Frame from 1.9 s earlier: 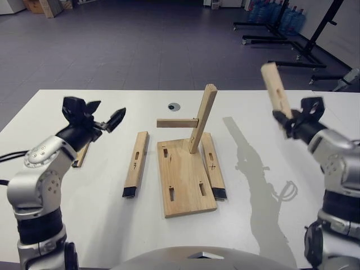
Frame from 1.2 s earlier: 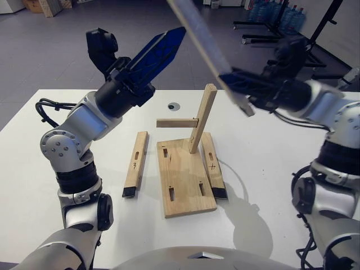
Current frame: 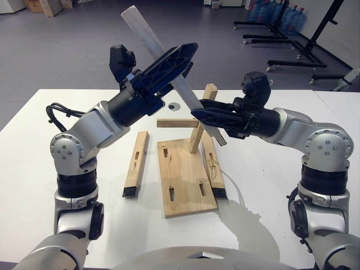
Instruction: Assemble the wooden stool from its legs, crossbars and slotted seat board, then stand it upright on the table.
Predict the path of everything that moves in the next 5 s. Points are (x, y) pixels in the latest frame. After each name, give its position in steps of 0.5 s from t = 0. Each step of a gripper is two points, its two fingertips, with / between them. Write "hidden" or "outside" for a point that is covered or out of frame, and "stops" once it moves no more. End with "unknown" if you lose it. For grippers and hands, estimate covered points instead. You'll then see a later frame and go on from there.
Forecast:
plain wooden stool leg: (174, 76) (172, 77) (172, 77) (172, 80) (171, 86) (137, 88) (122, 93) (125, 96) (130, 103) (128, 114) (127, 120)
slotted wooden seat board: (185, 178) (185, 178) (185, 178) (185, 178) (185, 178) (185, 178) (185, 178) (187, 176) (191, 173) stops
wooden leg marked 2: (203, 118) (203, 118) (203, 118) (203, 118) (203, 118) (203, 118) (203, 118) (200, 115) (197, 113) stops
left gripper: (192, 62)/(197, 44) (192, 61)/(197, 46) (191, 58)/(195, 49) (190, 59)/(194, 52) (185, 62)/(190, 59) (152, 73)/(160, 76) (137, 79)/(145, 83) (140, 82)/(148, 86) (145, 91)/(154, 96) (141, 102)/(150, 107) (138, 106)/(144, 110)
right gripper: (191, 112)/(200, 100) (189, 113)/(198, 101) (189, 113)/(198, 101) (189, 116)/(197, 102) (199, 123)/(198, 108) (211, 150)/(211, 127) (186, 178)/(193, 150) (192, 191)/(193, 160) (204, 195)/(201, 163) (204, 181)/(205, 150) (201, 171)/(206, 141)

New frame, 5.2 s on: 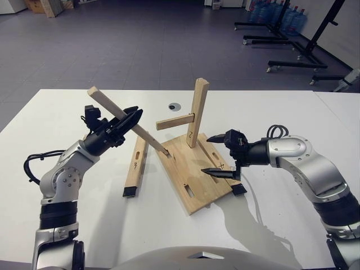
plain wooden stool leg: (128, 121) (138, 121) (143, 124) (145, 125) (144, 124) stops
left gripper: (138, 106)/(143, 110) (146, 108)/(151, 111) (152, 111)/(156, 115) (155, 114)/(159, 118) (154, 112)/(158, 116) (153, 111)/(158, 115) (152, 110)/(157, 114) (152, 108)/(157, 112) (153, 108)/(157, 112) (154, 111)/(159, 115) (154, 110)/(159, 115)
right gripper: (201, 170)/(206, 141) (200, 170)/(205, 141) (196, 171)/(202, 142) (196, 171)/(201, 142) (194, 171)/(200, 142) (193, 172)/(199, 142) stops

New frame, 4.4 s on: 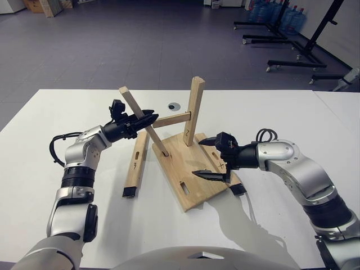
left gripper: (154, 111)/(159, 115) (154, 111)/(159, 115) (154, 110)/(159, 115) (155, 112)/(160, 117) (157, 113)/(161, 120) (159, 115)/(163, 122) (159, 114)/(164, 121) (159, 114)/(163, 121) (159, 113)/(164, 120) stops
right gripper: (192, 172)/(198, 143) (191, 172)/(197, 143) (191, 172)/(197, 143) (190, 172)/(197, 143) (190, 173)/(196, 144) (189, 173)/(196, 144) (183, 158)/(191, 130) (174, 134)/(182, 108) (165, 107)/(171, 95) (164, 98)/(167, 93) (166, 95)/(170, 92)

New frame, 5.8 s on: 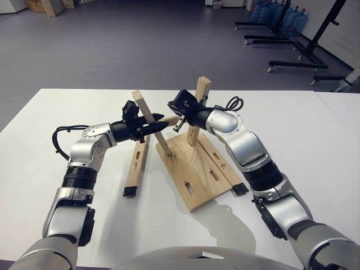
plain wooden stool leg: (152, 123) (154, 125) (155, 126) (156, 127) (162, 127) (162, 126) stops
wooden leg marked 2: (199, 111) (200, 112) (200, 113) (202, 114) (206, 115) stops
short wooden crossbar: (175, 121) (177, 123) (177, 123) (179, 125) (184, 126) stops
black-tipped short wooden crossbar: hidden hidden hidden (82, 151) (82, 151) (82, 151) (82, 151) (82, 151) (82, 151) (82, 151) (79, 138)
left gripper: (164, 116)/(169, 123) (166, 119)/(171, 126) (167, 120)/(172, 127) (169, 121)/(174, 129) (174, 121)/(179, 131) (169, 135)/(176, 147) (150, 140)/(160, 158) (100, 146)/(119, 157) (74, 152)/(94, 155) (75, 153)/(89, 154) (73, 141)/(84, 139)
right gripper: (168, 104)/(172, 102) (169, 110)/(173, 107) (168, 111)/(171, 107) (170, 94)/(172, 90) (173, 80)/(174, 77) (179, 74)/(180, 71) (186, 62)/(188, 58) (247, 43)/(252, 34) (281, 40)/(286, 29) (272, 48)/(274, 37) (266, 52)/(266, 42)

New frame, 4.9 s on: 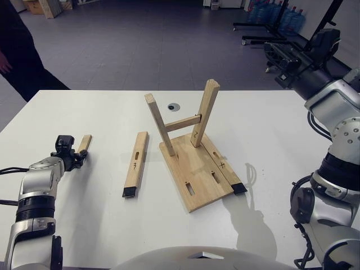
black-tipped short wooden crossbar: (82, 151) (71, 85) (60, 20) (139, 19) (179, 81) (181, 116) (183, 116) (183, 115) (186, 115) (188, 114) (210, 122)
left gripper: (75, 154)/(85, 152) (64, 86)/(77, 87) (52, 18)/(69, 21) (128, 20)/(144, 23) (170, 84)/(182, 90) (174, 116)/(185, 123) (177, 115)/(187, 122) (177, 115)/(187, 122) (176, 116)/(188, 125) (174, 117)/(188, 129) (118, 84)/(139, 87)
right gripper: (265, 53)/(265, 43) (270, 47)/(270, 36) (275, 40)/(275, 30) (238, 31)/(236, 16) (206, 71)/(202, 57) (200, 106)/(194, 89) (187, 102)/(180, 84) (182, 102)/(178, 91) (184, 103)/(181, 95) (187, 104)/(184, 97) (207, 114)/(204, 107)

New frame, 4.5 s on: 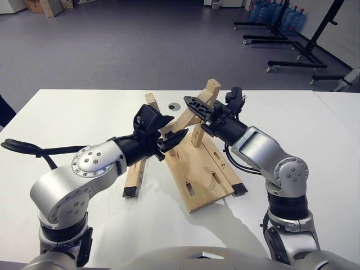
black-tipped wooden leg marked 4: (222, 163) (222, 163) (222, 163) (222, 163) (222, 163) (222, 163) (224, 163) (227, 157) (229, 151) (230, 152) (232, 153)
black-tipped short wooden crossbar: (188, 114) (210, 122) (231, 130) (230, 135) (229, 139) (229, 141) (230, 142) (230, 139) (232, 134) (235, 134) (237, 135)
left gripper: (174, 117)/(188, 129) (118, 84)/(139, 87) (62, 51)/(89, 45) (65, 54)/(92, 49) (68, 57)/(95, 53) (71, 60)/(99, 57) (75, 62)/(103, 60) stops
right gripper: (187, 104)/(184, 97) (207, 114)/(204, 107) (227, 123)/(224, 118) (226, 127)/(224, 122) (225, 131)/(224, 126) (225, 134)/(224, 129) (225, 133)/(225, 129) (224, 128)/(228, 126) (226, 126)/(233, 124) (227, 134)/(239, 131) (227, 141)/(245, 138)

